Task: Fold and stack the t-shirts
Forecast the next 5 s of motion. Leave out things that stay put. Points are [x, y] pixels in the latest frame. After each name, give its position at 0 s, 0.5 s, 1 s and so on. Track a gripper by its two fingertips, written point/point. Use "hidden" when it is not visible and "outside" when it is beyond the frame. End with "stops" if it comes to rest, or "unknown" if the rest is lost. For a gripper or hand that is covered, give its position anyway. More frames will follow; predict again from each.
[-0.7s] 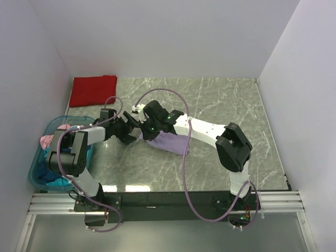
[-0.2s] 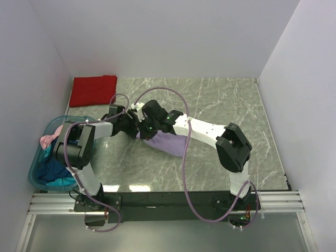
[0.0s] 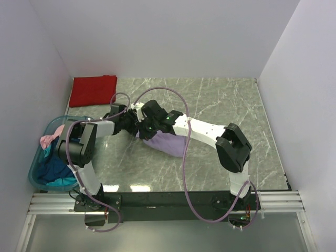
folded lavender t-shirt: [164, 141] [159, 135] [154, 127] [138, 102] [122, 88] [115, 81] [110, 78] [104, 79] [99, 86] [96, 87] [92, 88]
robot's left gripper: [143, 130]/[148, 123] [147, 128]/[147, 127] [142, 113]/[142, 113] [129, 88]/[129, 88] [113, 69]/[114, 69] [112, 60]/[112, 60] [111, 60]/[111, 60] [99, 61]/[99, 61] [89, 72]/[89, 72] [84, 70]/[87, 71] [59, 60]/[77, 62]
robot's right gripper: [140, 138]/[140, 138] [139, 136]/[139, 136] [147, 127]/[159, 120] [166, 125]/[178, 118] [167, 127]/[179, 120] [167, 127]/[179, 120] [167, 127]/[179, 120] [167, 128]/[179, 121] [166, 131]/[178, 124] [166, 132]/[178, 126] [170, 129]/[182, 123]

